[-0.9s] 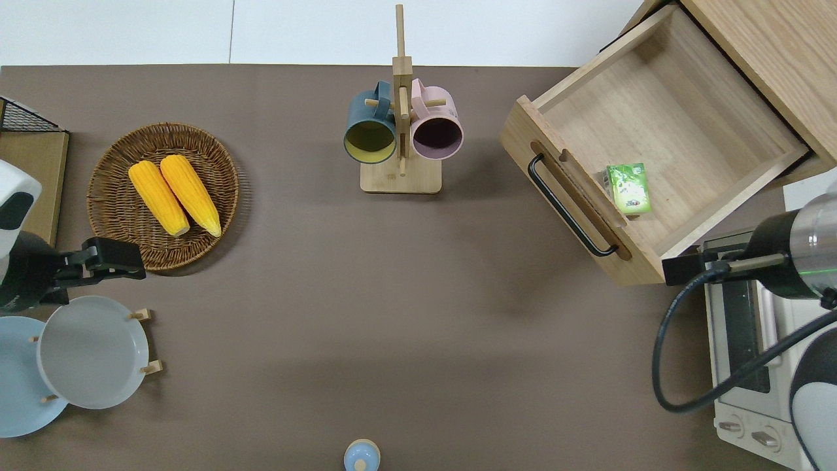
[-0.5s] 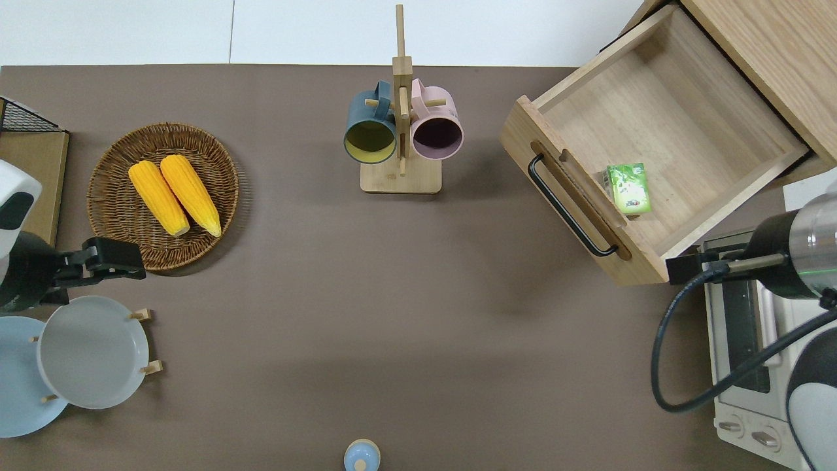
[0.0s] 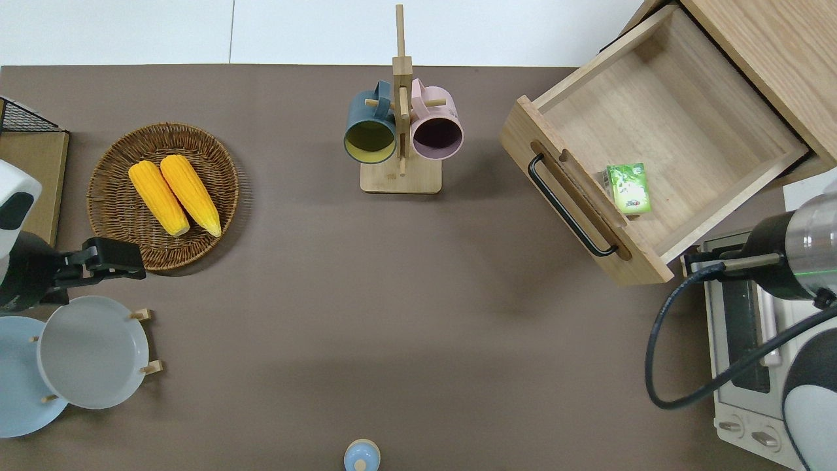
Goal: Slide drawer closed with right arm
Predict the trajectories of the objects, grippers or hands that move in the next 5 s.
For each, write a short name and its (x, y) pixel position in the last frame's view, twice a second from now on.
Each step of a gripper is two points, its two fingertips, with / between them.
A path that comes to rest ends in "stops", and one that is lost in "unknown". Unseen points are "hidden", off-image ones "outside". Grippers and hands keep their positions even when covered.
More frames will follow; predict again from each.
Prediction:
wooden drawer with black handle: (658, 144) (658, 144) (658, 144) (658, 144) (658, 144) (658, 144) (658, 144) (659, 143) (678, 129) (720, 97) (766, 64)
robot's right gripper: (717, 268)/(688, 271) (681, 292)/(679, 291) (631, 312)/(630, 312) (573, 325)/(572, 325) (537, 304)/(537, 304) (527, 270)/(527, 270) (524, 249)/(523, 248) (533, 231)/(533, 231) (555, 211)/(554, 210) (600, 183)/(599, 183) (646, 159)/(645, 159)

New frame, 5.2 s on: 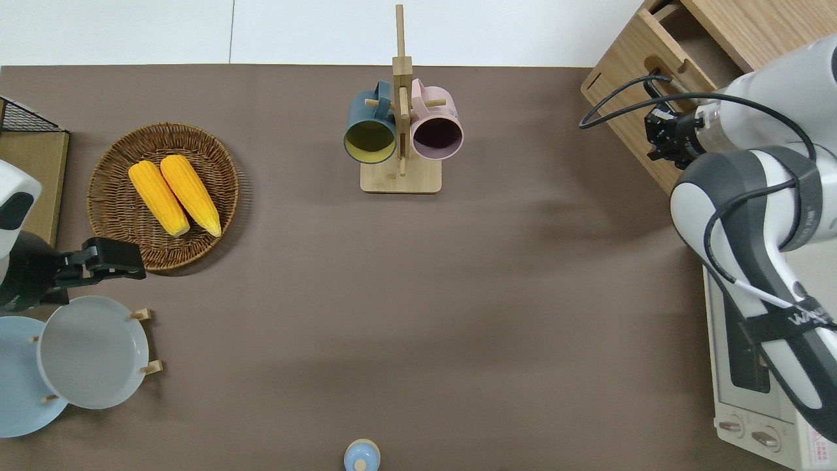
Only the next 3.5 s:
wooden drawer with black handle: (778, 55) (794, 43) stops
robot's right gripper: (657, 153)/(657, 153) (679, 143)/(679, 143) (684, 140)/(683, 139) (681, 139)/(681, 138) (682, 189)/(678, 188) (745, 228)/(694, 233) (775, 256)/(704, 272) (775, 262)/(703, 279)

